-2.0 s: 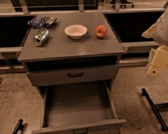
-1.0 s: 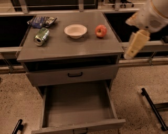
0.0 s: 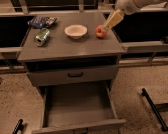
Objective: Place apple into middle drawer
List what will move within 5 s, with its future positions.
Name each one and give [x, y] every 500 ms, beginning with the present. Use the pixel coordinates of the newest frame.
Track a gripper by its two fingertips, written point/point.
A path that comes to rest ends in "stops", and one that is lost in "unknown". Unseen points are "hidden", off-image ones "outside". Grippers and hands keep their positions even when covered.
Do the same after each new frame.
red apple: [101, 31] [101, 31] [101, 31] [101, 31] [101, 31] [100, 31] [99, 31] [102, 29] [105, 26] [103, 27] [100, 41]
robot gripper with cream fingers: [102, 31]/[111, 1] [97, 30]/[110, 1] [93, 32]/[110, 8] [92, 34]/[108, 16] [91, 36]/[104, 21] [91, 35]/[101, 24] [92, 34]/[97, 26] [94, 32]/[100, 24] [96, 30]/[103, 20] [94, 30]/[100, 20] [92, 46]/[96, 34]

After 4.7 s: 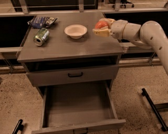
red apple: [102, 27] [100, 47] [99, 61] [99, 71] [96, 78] [94, 84] [91, 91] [89, 98] [88, 103] [86, 109] [84, 109]
robot gripper with cream fingers: [93, 31]/[99, 20] [92, 54]/[95, 40] [92, 68]/[93, 54] [93, 79]/[92, 65] [92, 87]/[89, 73] [90, 92]/[87, 79] [87, 99]/[85, 86] [86, 106]/[83, 93] [85, 111]/[83, 99] [83, 116]/[81, 104] [81, 116]/[80, 104]

